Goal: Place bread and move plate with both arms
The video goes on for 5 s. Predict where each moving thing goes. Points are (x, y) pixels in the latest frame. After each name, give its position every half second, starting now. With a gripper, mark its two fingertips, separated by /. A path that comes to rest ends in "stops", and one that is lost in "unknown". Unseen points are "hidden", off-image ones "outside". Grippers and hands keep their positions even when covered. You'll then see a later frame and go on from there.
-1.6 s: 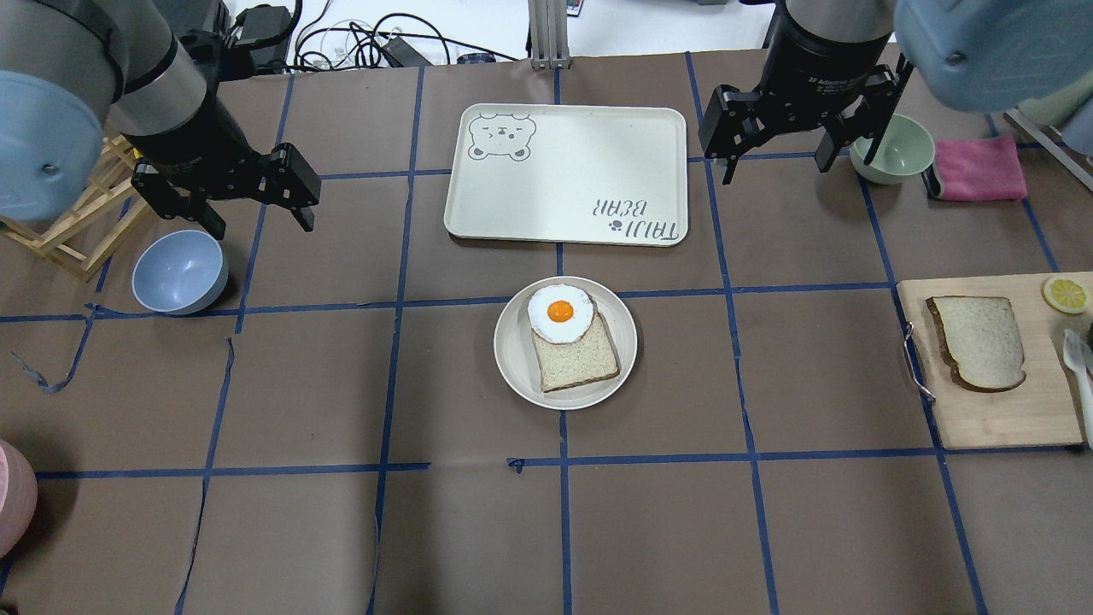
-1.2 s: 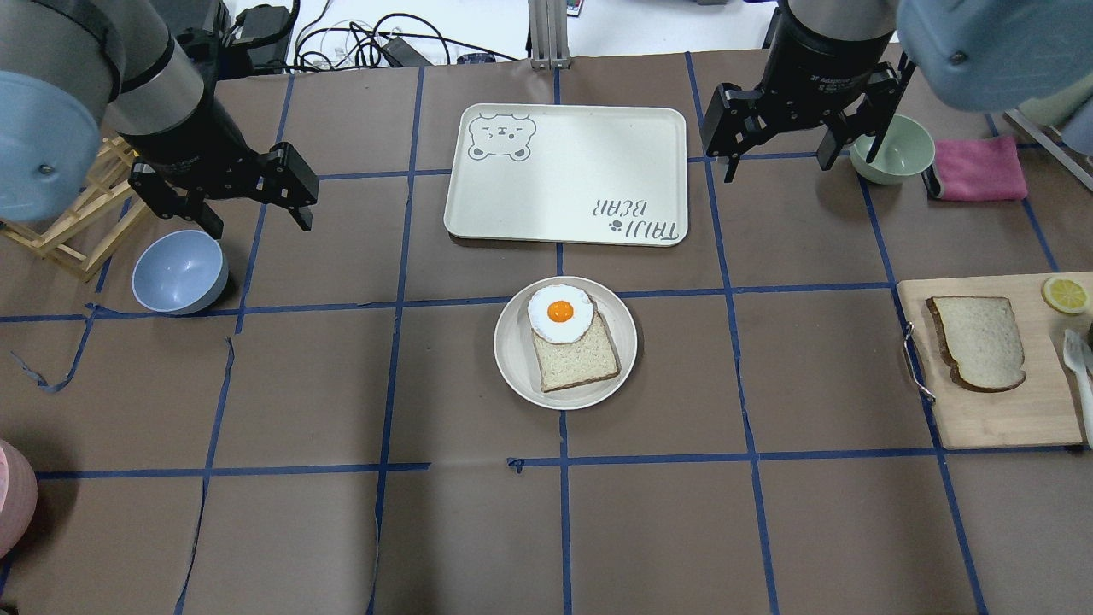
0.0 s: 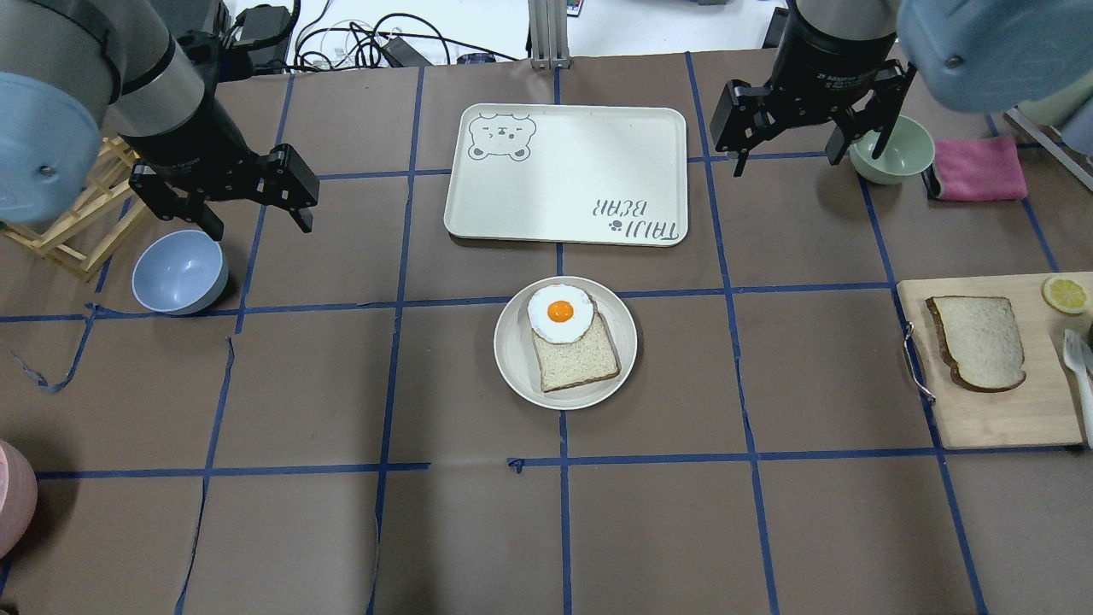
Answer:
robot's right gripper: (737, 169)/(826, 159) (737, 167)/(826, 158) (742, 171)/(832, 162) (741, 169)/(830, 160) (751, 170)/(840, 162) (830, 204)/(918, 197) (894, 264)/(973, 257) (900, 322)/(960, 315) (924, 340)/(968, 335) (931, 348)/(969, 345) (943, 356)/(964, 354)

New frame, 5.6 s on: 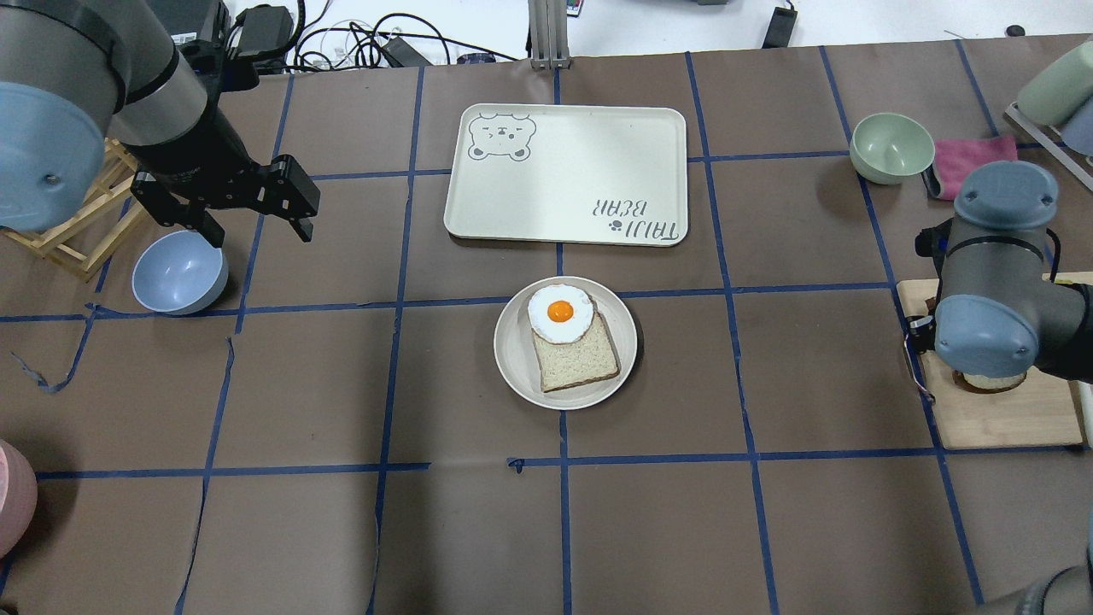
bread slice with dark crust: (977, 342) (975, 344) (974, 346) (969, 324) (947, 276) (851, 242) (743, 280) (636, 318) (579, 335) (568, 331) (560, 328)
robot's right gripper: (950, 354)/(961, 353) (956, 347)/(964, 346) (955, 335)/(963, 334) (962, 305)/(970, 304) (944, 254)/(953, 252) (824, 184)/(832, 183) (639, 245)/(647, 246) (581, 298)/(587, 298) (561, 318)/(568, 318) (540, 306)/(576, 306) (596, 224)/(667, 223)

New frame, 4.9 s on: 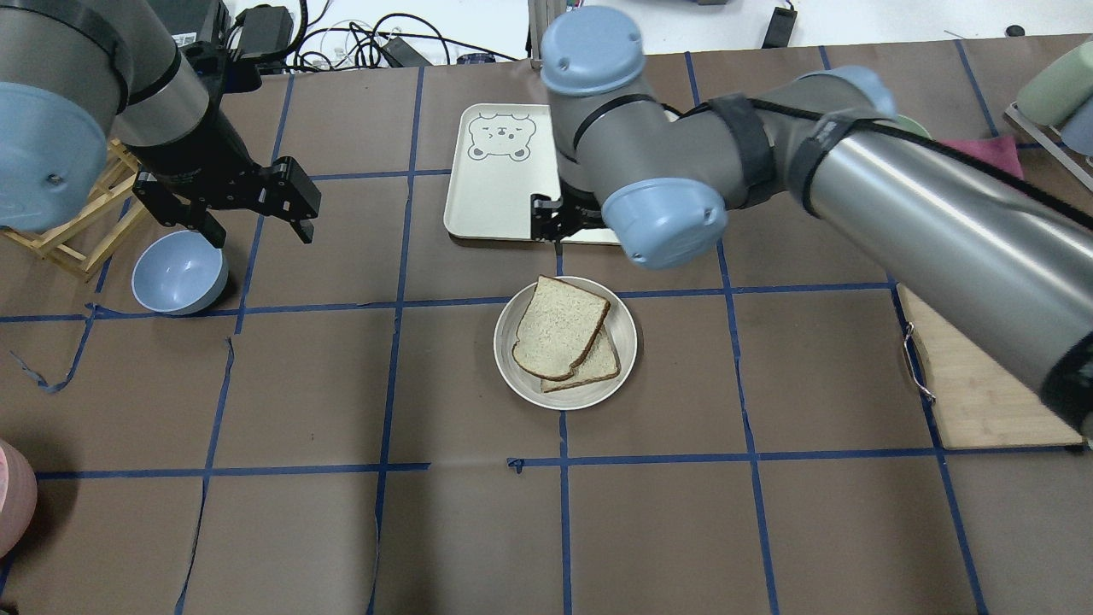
robot's left gripper: (225, 241)/(306, 237) (229, 245)/(309, 241) (241, 254)/(319, 249) (289, 256)/(358, 251) (375, 270)/(438, 266) (428, 292)/(484, 290) (459, 310)/(490, 311) (469, 313)/(497, 314) (478, 330)/(505, 331) (487, 337)/(513, 338) (498, 326)/(500, 326)
robot's right gripper: (565, 246)/(635, 244) (718, 146)/(795, 144) (771, 108)/(853, 110) (760, 108)/(846, 112) (755, 107)/(840, 110) (755, 105)/(840, 108) (756, 108)/(841, 110) (755, 105)/(840, 107) (756, 103)/(841, 106) (754, 113)/(839, 115) (752, 113)/(837, 116)

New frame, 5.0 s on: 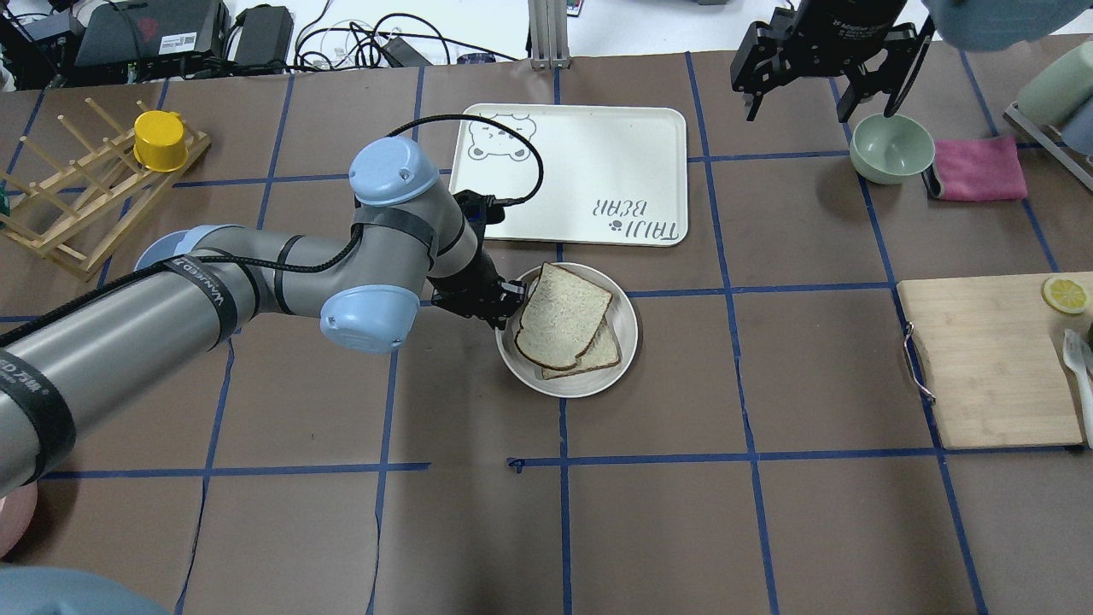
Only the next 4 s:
bread slice with dark crust: (562, 316) (551, 282) (545, 200) (550, 148) (557, 137) (560, 147) stops
round white plate: (567, 330) (557, 296) (549, 215) (553, 161) (559, 147) (563, 154) stops
bread slice with light crust: (576, 338) (568, 304) (561, 222) (565, 168) (570, 154) stops
robot's left gripper: (498, 324)/(500, 324) (486, 297)/(489, 297) (473, 223)/(476, 222) (488, 163)/(490, 162) (498, 153)/(500, 152) (489, 157)/(515, 145) (426, 147)/(479, 125) (344, 143)/(408, 127) (310, 188)/(382, 173)
robot's right gripper: (752, 113)/(837, 116) (750, 114)/(834, 116) (728, 122)/(812, 121) (705, 125)/(789, 122) (704, 127)/(788, 124) (713, 128)/(797, 124) (723, 116)/(808, 113) (765, 95)/(856, 91) (741, 115)/(833, 112)

